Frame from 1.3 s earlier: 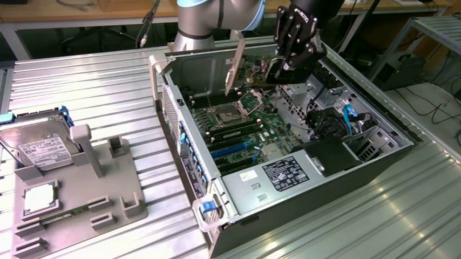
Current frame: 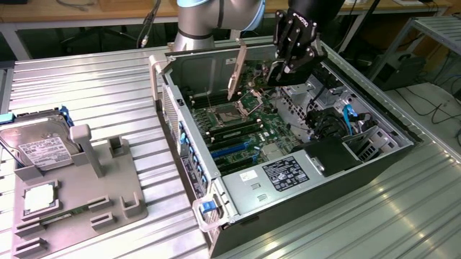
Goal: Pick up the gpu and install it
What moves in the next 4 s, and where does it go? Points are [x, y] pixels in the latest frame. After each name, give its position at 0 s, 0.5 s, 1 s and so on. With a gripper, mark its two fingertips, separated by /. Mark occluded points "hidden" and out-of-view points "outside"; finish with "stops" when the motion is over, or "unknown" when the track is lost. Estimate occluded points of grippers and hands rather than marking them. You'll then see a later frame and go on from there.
green graphics card with black fan: [274, 72] [274, 73] [274, 76] [273, 79] [268, 83] [263, 86] [259, 89] [256, 95] [254, 99]
gripper: [277, 71]/[281, 78] [278, 72]/[281, 79] [277, 75]/[281, 82] [274, 78]/[279, 85] [270, 81]/[275, 88] [264, 85]/[269, 91] [261, 88]/[265, 95] [260, 94]/[264, 100] [258, 97]/[262, 104]

